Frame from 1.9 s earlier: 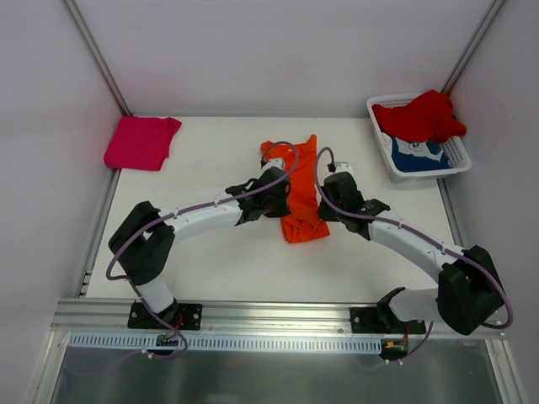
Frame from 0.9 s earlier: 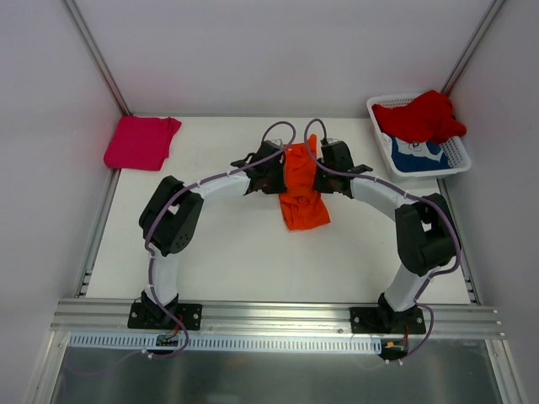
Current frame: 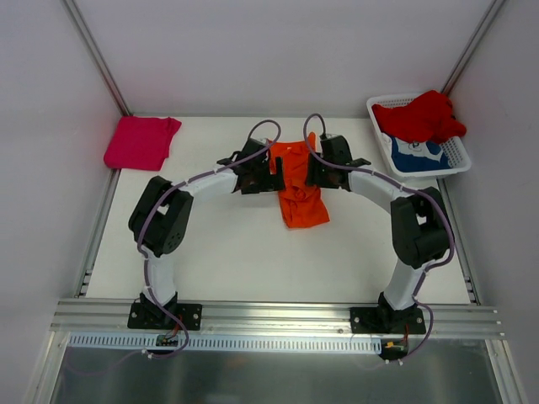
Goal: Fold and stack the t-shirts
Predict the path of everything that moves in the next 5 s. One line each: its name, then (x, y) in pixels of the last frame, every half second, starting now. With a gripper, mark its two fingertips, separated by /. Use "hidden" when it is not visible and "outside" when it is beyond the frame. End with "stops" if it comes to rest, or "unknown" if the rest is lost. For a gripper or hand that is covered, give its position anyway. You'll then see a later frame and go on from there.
robot's left gripper: (259, 190)/(285, 188) (240, 206)/(267, 202) (239, 211)/(266, 208) (239, 211)/(266, 207) (238, 213)/(265, 209) (237, 215)/(264, 211) (260, 218)/(287, 218) (270, 220)/(297, 219) (279, 215)/(306, 213) stops
robot's right gripper: (307, 182)/(321, 183) (307, 188)/(322, 188) (298, 208)/(313, 207) (288, 199)/(303, 198) (289, 180)/(303, 180) (300, 162)/(313, 163) (314, 172)/(334, 173) (324, 201)/(343, 203) (323, 208)/(341, 209) (321, 209)/(337, 211) (317, 209)/(330, 211)

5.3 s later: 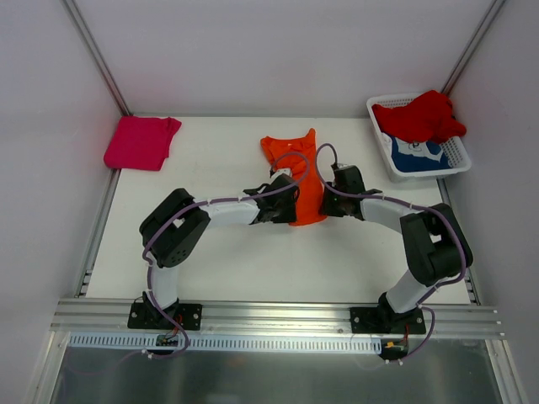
orange t-shirt: (296, 177) (294, 182) (289, 199) (289, 196) (289, 190) (287, 185) (286, 182) (284, 179) (283, 174) stops
robot's left gripper: (290, 218)/(295, 218) (289, 224)/(290, 224) (291, 241)/(292, 241) (285, 230)/(286, 230) (274, 203)/(275, 203) (279, 181)/(280, 181) (274, 171)/(275, 171) (268, 170)/(269, 170) (253, 167)/(274, 165) (246, 171)/(272, 168) (251, 169)/(279, 168)
robot's right gripper: (320, 211)/(324, 211) (317, 217)/(318, 217) (317, 223)/(317, 223) (318, 217)/(318, 216) (308, 197)/(308, 197) (313, 177)/(313, 177) (307, 164)/(307, 164) (299, 164)/(300, 164) (298, 158)/(306, 158) (299, 159)/(314, 160) (300, 155)/(316, 155)

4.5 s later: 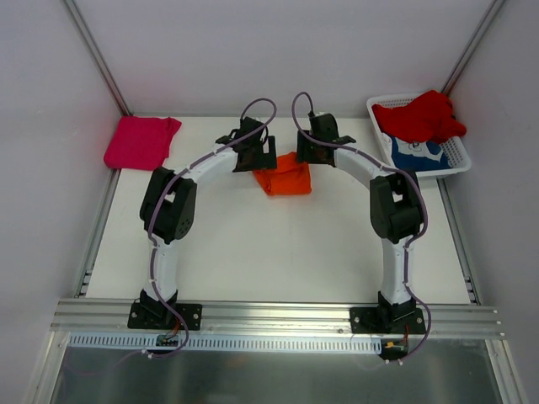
orange t-shirt: (283, 174) (284, 172) (286, 171) (286, 171) (286, 171) (286, 171) (286, 171) (286, 170) (284, 171) (274, 174) (243, 164)
robot's left gripper: (247, 169)/(273, 167) (250, 167)/(278, 166) (254, 182)/(281, 182) (254, 174)/(281, 173) (249, 181)/(275, 176) (259, 185)/(283, 178) (256, 183)/(279, 174) (259, 176)/(279, 168) (271, 173)/(273, 173) (259, 175)/(261, 175) (231, 157)/(233, 157)
robot's right gripper: (298, 159)/(313, 159) (301, 153)/(317, 153) (292, 165)/(307, 164) (292, 162)/(308, 162) (316, 170)/(334, 170) stops

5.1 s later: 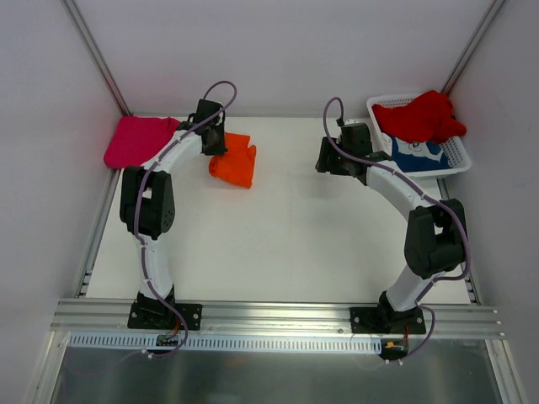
orange t-shirt: (233, 161) (197, 146) (170, 132) (156, 132) (156, 115) (152, 128) (139, 135) (138, 138) (135, 138) (135, 140) (139, 141)
robot's left gripper: (220, 153)/(222, 153) (188, 134)/(189, 134) (158, 122)/(160, 122) (142, 120)/(143, 119) (143, 104)/(145, 103) (136, 121)/(138, 121) (120, 132)/(122, 131) (107, 132)/(133, 125) (121, 113)/(147, 108) (132, 138)/(156, 131) (145, 139)/(168, 132)
robot's right gripper: (317, 167)/(333, 168) (317, 166)/(333, 168) (315, 167)/(331, 169) (314, 170)/(330, 171) (312, 169)/(328, 171) (310, 170)/(325, 172) (308, 170)/(323, 173) (303, 172)/(318, 174) (299, 172)/(314, 174) stops

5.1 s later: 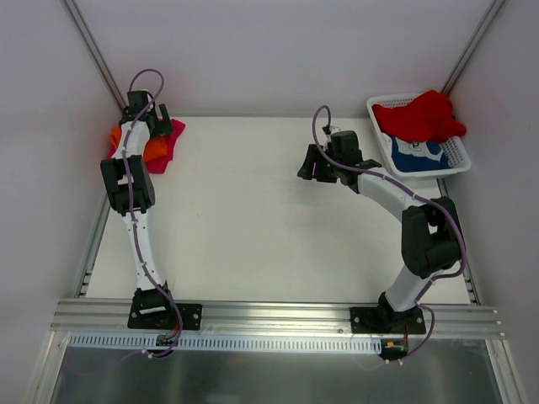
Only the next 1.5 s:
robot's left gripper: (146, 139)/(170, 132) (153, 117)/(179, 111) (176, 123)/(204, 116) (208, 140)/(235, 135)
robot's right gripper: (299, 174)/(313, 176) (299, 175)/(314, 177) (301, 172)/(319, 174) (306, 175)/(325, 177)

